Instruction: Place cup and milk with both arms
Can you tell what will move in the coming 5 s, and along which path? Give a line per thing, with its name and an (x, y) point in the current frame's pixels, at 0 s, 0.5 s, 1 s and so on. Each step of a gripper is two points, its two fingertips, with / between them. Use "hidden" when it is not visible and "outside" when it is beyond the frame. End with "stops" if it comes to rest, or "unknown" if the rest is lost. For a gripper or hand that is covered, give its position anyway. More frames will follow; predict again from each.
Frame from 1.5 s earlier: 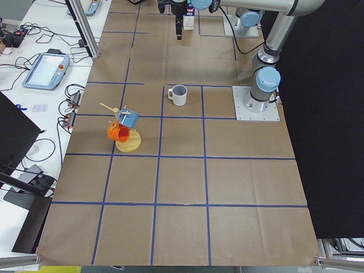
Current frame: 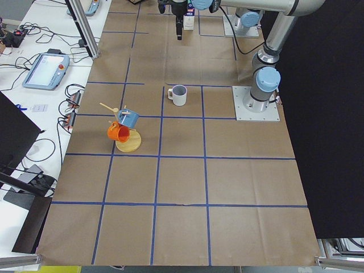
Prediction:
white mug: (179, 95) (179, 95) (179, 95) (179, 95) (179, 95) (179, 95) (179, 95) (178, 95) (177, 95) (167, 86) (154, 72)
right gripper: (180, 40)/(180, 36) (179, 53)/(179, 48) (178, 65)/(178, 60) (177, 79)/(177, 73) (180, 94)/(179, 88) (180, 101)/(180, 95) (180, 103)/(179, 97) (179, 102)/(179, 97) (178, 101)/(178, 97) (168, 90)/(168, 87) (155, 75)/(155, 72)

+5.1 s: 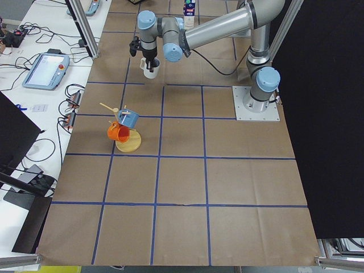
white mug: (150, 68) (143, 59) (139, 53) (140, 54) stops
right gripper: (151, 72)/(151, 69) (144, 62)/(144, 59) (140, 56)/(140, 53) (142, 57)/(142, 54) (143, 58)/(143, 55) (144, 58)/(144, 55) (147, 56)/(147, 52) (165, 51)/(165, 46) (182, 45)/(182, 40) (188, 43)/(188, 39) (189, 44)/(189, 39)

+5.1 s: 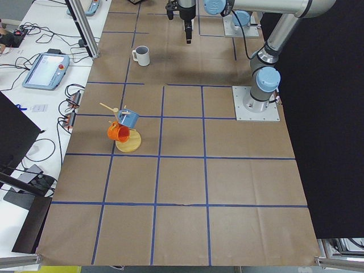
blue and white milk carton: (189, 15) (189, 15) (189, 15) (188, 15) (175, 15) (162, 15) (149, 15) (144, 27) (142, 35) (143, 38) (143, 38)
left gripper: outside outside outside outside outside outside (147, 6)/(147, 2) (143, 19)/(143, 15) (141, 30)/(141, 25) (141, 35)/(142, 28) outside

